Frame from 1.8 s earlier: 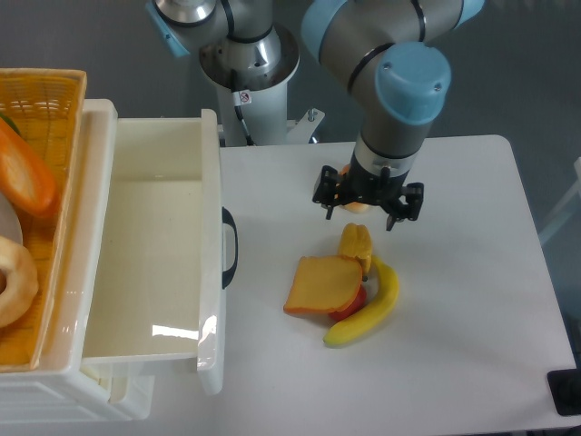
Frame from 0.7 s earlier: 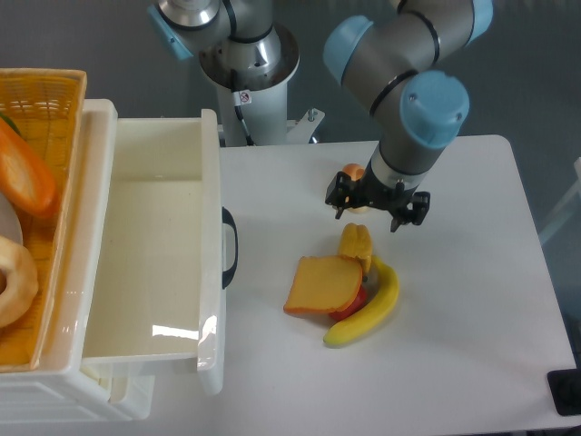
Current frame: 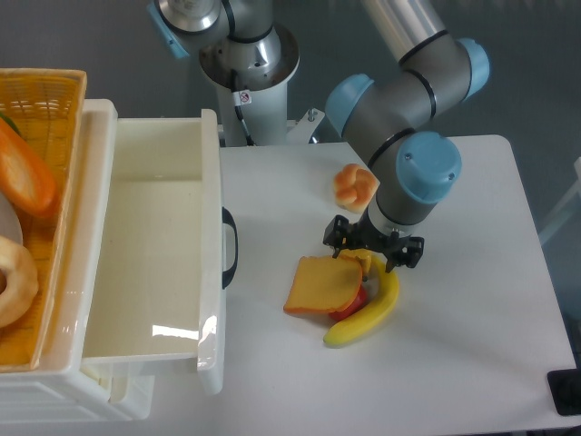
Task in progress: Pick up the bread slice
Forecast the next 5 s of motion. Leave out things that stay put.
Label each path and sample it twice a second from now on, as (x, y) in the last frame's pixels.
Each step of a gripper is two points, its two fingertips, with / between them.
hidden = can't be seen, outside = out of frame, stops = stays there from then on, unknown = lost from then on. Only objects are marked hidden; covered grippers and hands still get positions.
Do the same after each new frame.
bread slice: (323, 285) (323, 285) (318, 285) (308, 284) (300, 282) (300, 282) (300, 282) (300, 282) (300, 281) (296, 278) (290, 276)
red bell pepper: (348, 298) (348, 298) (348, 298) (348, 298) (348, 298) (348, 298) (348, 298) (348, 298) (351, 295) (355, 292) (356, 290)
gripper: (388, 267)/(339, 253) (385, 284)/(338, 269) (369, 290)/(323, 273) (348, 289)/(328, 281) (337, 286)/(337, 286) (369, 310)/(320, 293) (358, 311)/(311, 294) (341, 313)/(295, 295) (339, 310)/(295, 290) (333, 302)/(302, 287) (316, 292)/(316, 292)

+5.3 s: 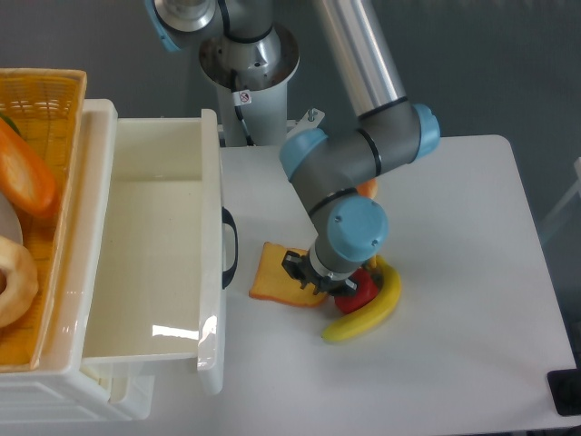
bread slice: (290, 276) (290, 276) (290, 276) (290, 276) (294, 277) (303, 280) (314, 283) stops
red bell pepper: (356, 290) (356, 290) (356, 290) (356, 290) (357, 289) (360, 289) (372, 287) stops
gripper: (336, 295)/(294, 276) (328, 276)/(283, 263) (317, 278)/(273, 265) (318, 286)/(275, 273) (312, 285)/(281, 276) (299, 282)/(299, 282) (304, 283)/(304, 283) (328, 283)/(291, 273) (351, 285)/(304, 279) (351, 292)/(304, 288) (347, 292)/(301, 288)

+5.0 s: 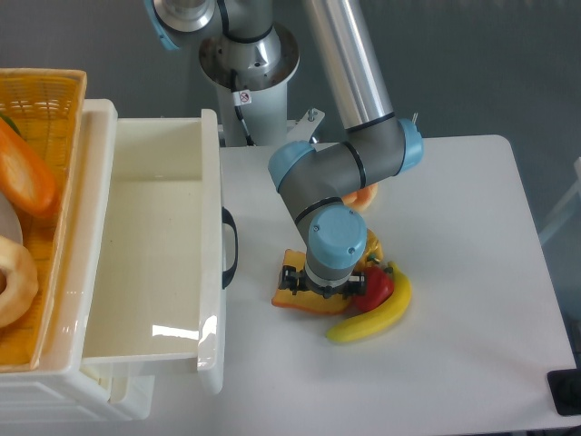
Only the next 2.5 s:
bread slice: (314, 283) (314, 283) (312, 283) (315, 282) (324, 278) (333, 275)
gripper: (347, 292)/(301, 288) (344, 296)/(299, 291) (341, 296)/(296, 291) (334, 296)/(304, 293) (322, 295)/(316, 295) (335, 285)/(330, 284)

